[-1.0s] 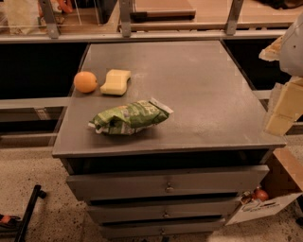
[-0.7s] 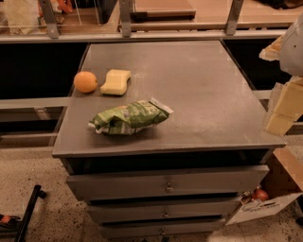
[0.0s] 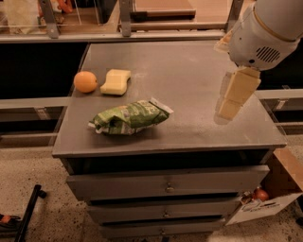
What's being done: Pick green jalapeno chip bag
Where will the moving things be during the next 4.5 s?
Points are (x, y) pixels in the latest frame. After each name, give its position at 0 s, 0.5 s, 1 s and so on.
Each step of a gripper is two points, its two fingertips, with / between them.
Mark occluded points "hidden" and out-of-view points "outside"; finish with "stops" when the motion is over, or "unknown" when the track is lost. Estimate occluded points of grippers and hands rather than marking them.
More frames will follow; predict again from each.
green jalapeno chip bag: (131, 118) (131, 118) (131, 118) (131, 118) (131, 118) (131, 118) (130, 118) (130, 119) (130, 121) (135, 96)
robot gripper with tan fingers: (222, 121)/(215, 48) (193, 126)/(184, 54) (174, 136)/(164, 67) (161, 146)/(154, 78) (154, 147)/(150, 83) (152, 147)/(149, 86) (152, 141)/(149, 94) (151, 132)/(150, 104) (152, 127)/(151, 111) (160, 97)/(159, 83)

